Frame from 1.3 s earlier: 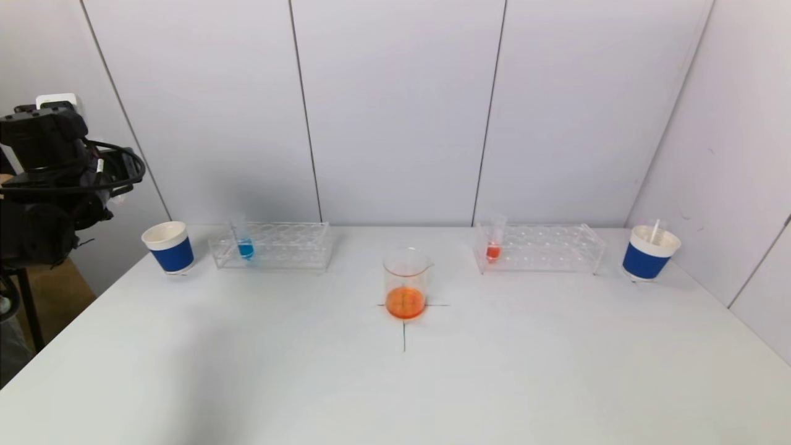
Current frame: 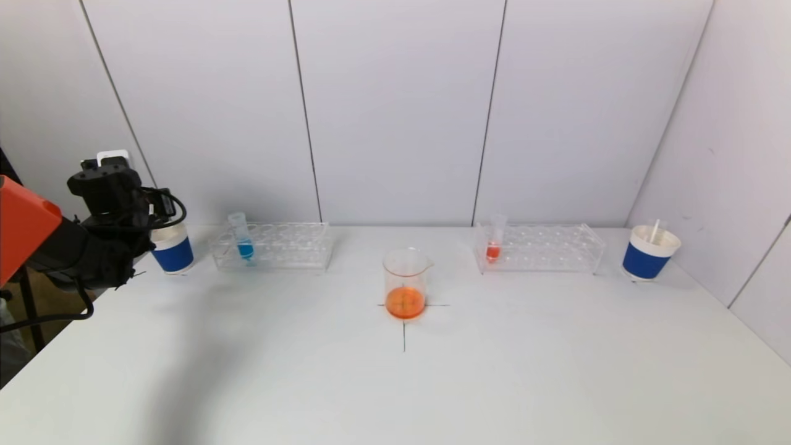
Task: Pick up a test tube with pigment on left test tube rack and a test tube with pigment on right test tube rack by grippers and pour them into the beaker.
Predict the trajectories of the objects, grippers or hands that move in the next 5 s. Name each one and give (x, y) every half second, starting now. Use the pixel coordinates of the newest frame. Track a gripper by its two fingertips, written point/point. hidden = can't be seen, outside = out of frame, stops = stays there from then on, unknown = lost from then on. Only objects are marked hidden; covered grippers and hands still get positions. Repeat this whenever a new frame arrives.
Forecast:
empty clear test tube: (146, 231) hidden hidden hidden hidden hidden hidden hidden hidden (161, 245) (161, 245)
robot's left gripper: (133, 190)/(146, 187) (139, 201)/(152, 198) (141, 204)/(154, 201) (141, 205)/(154, 202) (141, 205)/(154, 203) (141, 205)/(154, 202) (141, 205)/(155, 203) (127, 208)/(168, 200) (120, 209)/(174, 199) (114, 201)/(170, 190) (113, 171)/(176, 163)

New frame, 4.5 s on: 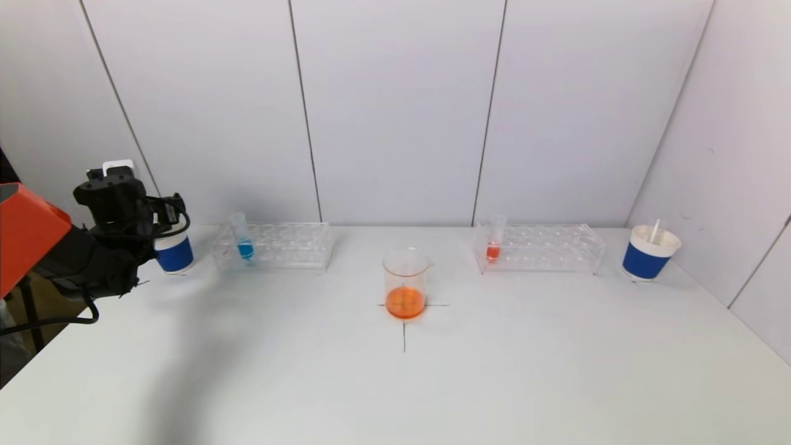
robot's left gripper: (115, 202)/(170, 191) (113, 173)/(176, 165) (72, 143)/(154, 135) outside/(37, 161) outside outside outside outside outside stops

